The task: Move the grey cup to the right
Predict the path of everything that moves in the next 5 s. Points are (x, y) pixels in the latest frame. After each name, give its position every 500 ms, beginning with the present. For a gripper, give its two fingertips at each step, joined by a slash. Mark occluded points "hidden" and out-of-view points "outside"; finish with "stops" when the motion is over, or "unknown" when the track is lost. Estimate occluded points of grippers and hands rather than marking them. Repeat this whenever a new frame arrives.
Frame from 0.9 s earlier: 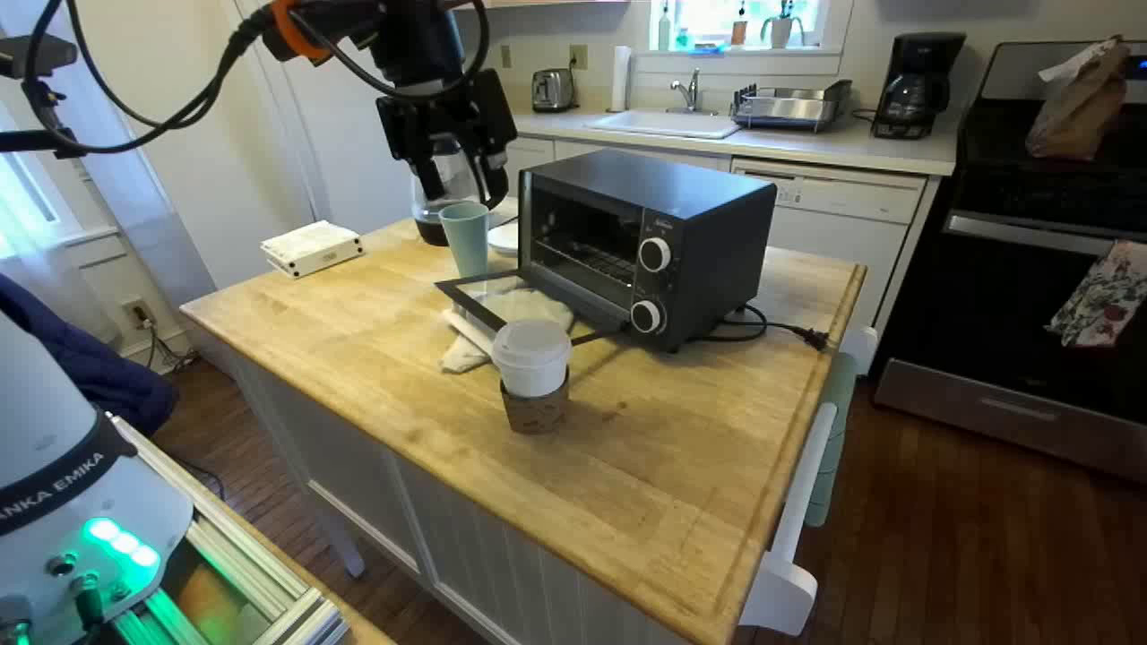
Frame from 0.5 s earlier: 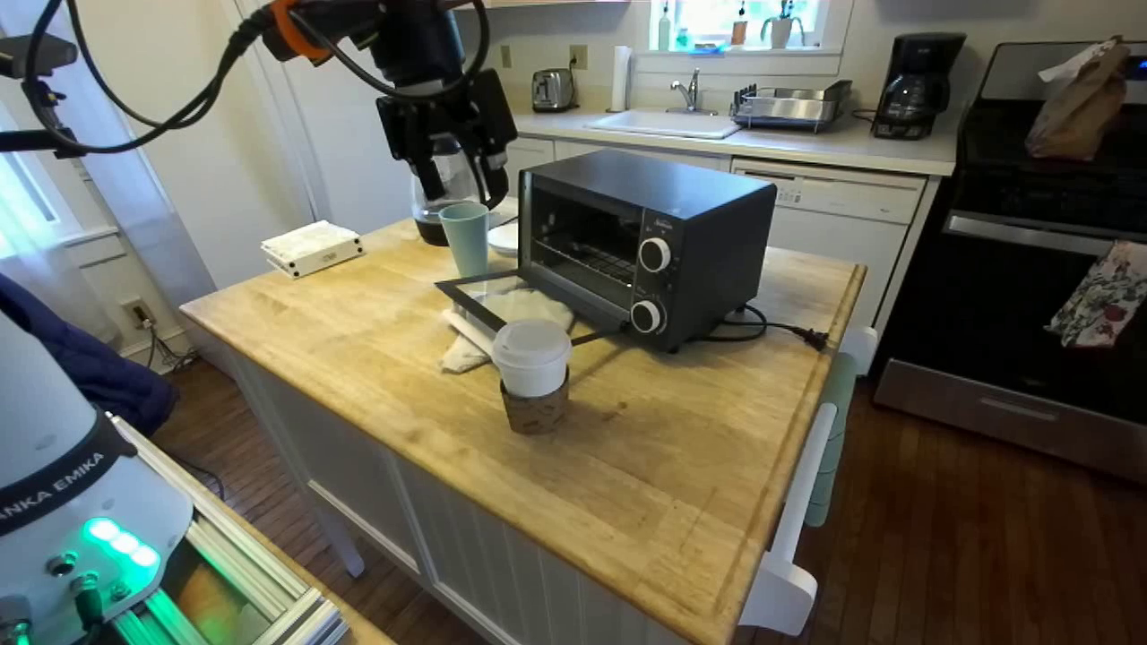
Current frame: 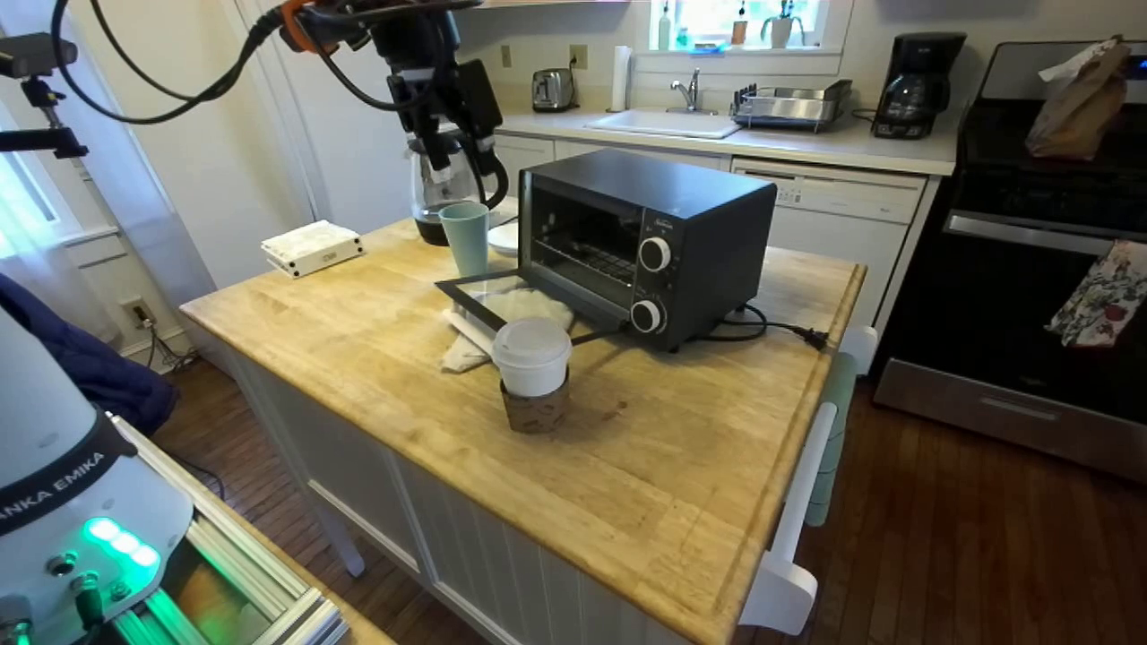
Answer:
grey-green plastic cup: (466, 238) (466, 238) (466, 238) (466, 238) (466, 238) (467, 238) (471, 238) (472, 239) (471, 240) (469, 230) (467, 196)
gripper: (490, 174)/(446, 171) (466, 147)/(440, 140) (474, 164)/(450, 155) (459, 214)/(441, 190) (459, 236)/(444, 209) (459, 242)/(449, 222) (462, 230)/(455, 215) (473, 221)/(463, 195) (482, 239)/(477, 221) (478, 235)/(476, 231) (470, 187)/(469, 186)

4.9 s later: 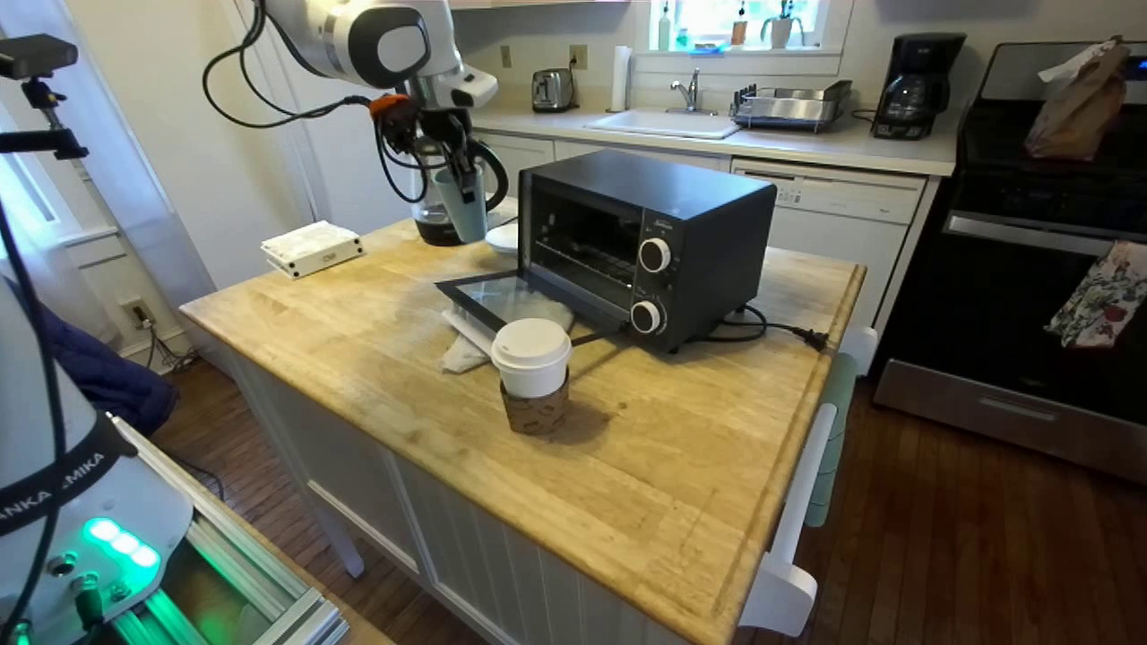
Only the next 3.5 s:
grey-green plastic cup: (462, 202) (500, 157) (538, 111) (621, 76) (753, 108) (786, 219) (779, 308) (771, 342)
gripper: (469, 202)/(469, 201) (495, 113)/(494, 112) (524, 99)/(524, 97) (605, 68)/(606, 65) (745, 95)/(746, 91) (751, 231)/(754, 228) (746, 317)/(749, 315) (747, 337)/(749, 335)

